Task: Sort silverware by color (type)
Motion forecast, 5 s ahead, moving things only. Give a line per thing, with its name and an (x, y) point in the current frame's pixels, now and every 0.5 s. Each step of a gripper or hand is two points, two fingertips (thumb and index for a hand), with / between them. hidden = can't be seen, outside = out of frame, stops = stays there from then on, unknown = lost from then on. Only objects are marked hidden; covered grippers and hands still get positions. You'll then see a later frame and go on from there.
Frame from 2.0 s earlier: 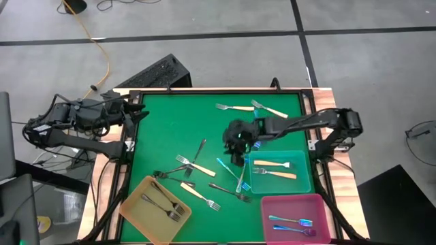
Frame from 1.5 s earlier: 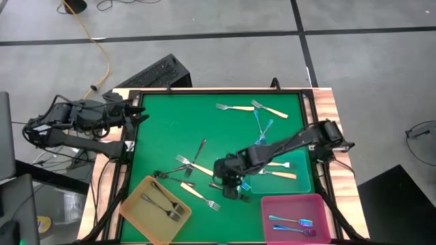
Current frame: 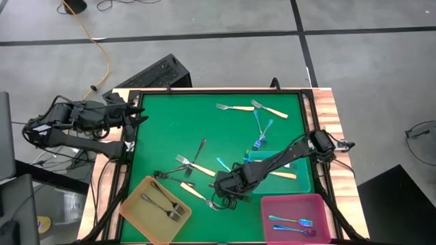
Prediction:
black metal fork: (230, 193) (230, 193) (230, 192) (228, 191) (225, 190) (215, 179) (195, 167) (176, 164) (165, 179) (157, 194) (162, 203)
hand on the left: outside outside outside outside outside outside outside outside outside (182, 4)/(179, 8) (266, 14)/(262, 20)
robot's right gripper: (227, 193)/(230, 184) (229, 196)/(231, 187) (232, 196)/(233, 191) (232, 194)/(233, 193) (225, 191)/(225, 190) (218, 181)/(218, 181) (203, 166)/(203, 166) (175, 162)/(175, 162) (166, 187)/(166, 187) (158, 199)/(158, 199) (163, 205)/(163, 205)

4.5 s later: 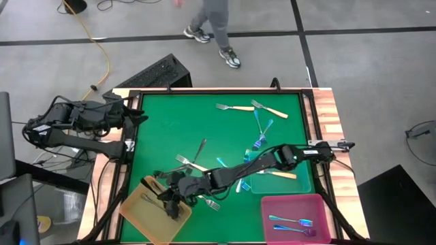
black metal fork: (157, 194) (162, 203) (164, 198) (166, 199) (165, 199) (166, 203) stops
hand on the left: (182, 4)/(179, 8) (266, 14)/(262, 20) outside (344, 10)/(342, 18) (398, 34)/(394, 42) (398, 66)/(395, 75) (393, 61)/(388, 69) (388, 57)/(382, 63) (368, 34)/(361, 41) (360, 26)/(354, 33) (361, 27)/(355, 35)
hand on the right: outside outside outside (339, 5)/(334, 15) (387, 25)/(384, 37) (391, 51)/(383, 69) (391, 48)/(379, 66) (391, 44)/(375, 64) (371, 25)/(356, 44) (364, 18)/(349, 37) (364, 19)/(349, 38)
robot's right gripper: (158, 199)/(158, 199) (163, 205)/(163, 205) (165, 201)/(165, 200) (167, 202)/(168, 201) (167, 203)/(168, 200) (163, 203)/(165, 197) (172, 177)/(174, 171) (198, 165)/(200, 159) (198, 171)/(201, 162) stops

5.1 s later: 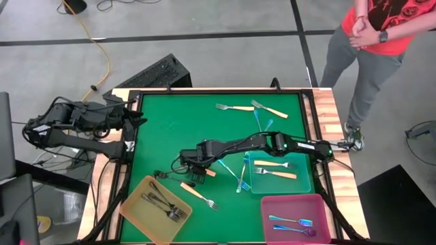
wooden-handled fork: (196, 166) (196, 165) (196, 166) (199, 163) (213, 151) (244, 149) (273, 160) (281, 173) (283, 176) (283, 179) (281, 181)
hand on the left: (362, 27)/(356, 35) (398, 66)/(392, 75) outside outside outside outside outside outside outside outside outside
hand on the right: (364, 19)/(349, 39) (401, 51)/(385, 69) outside outside outside outside outside outside outside outside outside
robot's right gripper: (199, 172)/(201, 165) (201, 170)/(203, 167) (200, 171)/(201, 168) (201, 165)/(202, 163) (216, 152)/(217, 149) (247, 151)/(248, 148) (277, 167)/(278, 164) (287, 176)/(287, 173) (283, 181)/(283, 178) (284, 181)/(284, 178) (285, 179)/(286, 173)

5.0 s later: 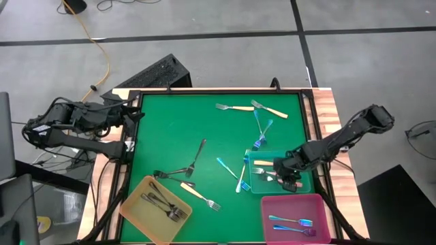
iridescent blue fork: (260, 127) (260, 127) (260, 127) (260, 127) (260, 127) (260, 127) (259, 127) (255, 127) (239, 120) (222, 114) (203, 109)
iridescent blue fork: (263, 135) (263, 135) (263, 135) (263, 135) (263, 135) (263, 135) (263, 135) (262, 134) (256, 131) (255, 127) (255, 127)
robot's right gripper: (285, 179)/(286, 173) (282, 176)/(283, 169) (268, 161)/(270, 154) (261, 124)/(267, 121) (258, 124)/(264, 122) (259, 130)/(265, 128) (259, 133)/(262, 132) (258, 133)/(259, 133) (241, 124)/(242, 123) (220, 117)/(220, 117) (201, 115)/(202, 114)

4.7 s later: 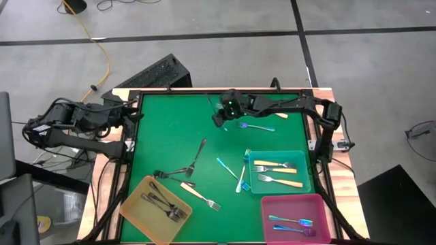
iridescent blue fork: (216, 112) (196, 107) (193, 118) (224, 150) (253, 178) (268, 191) (284, 203) (294, 211) stops
robot's left gripper: (139, 110)/(144, 115) (139, 110)/(144, 115) (139, 110)/(144, 115) (139, 111)/(144, 115) (140, 111)/(145, 116) (146, 119)/(150, 123) stops
robot's right gripper: (215, 116)/(215, 116) (196, 112)/(196, 111) (195, 123)/(195, 122) (225, 150)/(226, 150) (260, 182)/(261, 181) (295, 194)/(295, 193) (301, 212)/(301, 211) (299, 213)/(299, 212) (298, 214)/(298, 213) (296, 216)/(295, 215) (295, 218)/(295, 215)

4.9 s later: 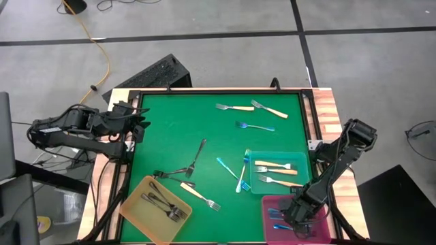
robot's left gripper: (146, 119)/(150, 123) (146, 119)/(150, 123) (146, 119)/(150, 123) (146, 121)/(151, 125) (147, 124)/(151, 128) (136, 108)/(141, 112) (123, 105)/(126, 108) (130, 114)/(133, 117) stops
robot's right gripper: (295, 217)/(295, 214) (297, 221)/(296, 214) (295, 220)/(294, 213) (284, 208)/(284, 203) (266, 182)/(266, 178) (250, 157)/(249, 153) (242, 126)/(242, 123) (229, 132)/(231, 128) (201, 150)/(200, 144) (192, 159)/(190, 154) (195, 163)/(193, 159)

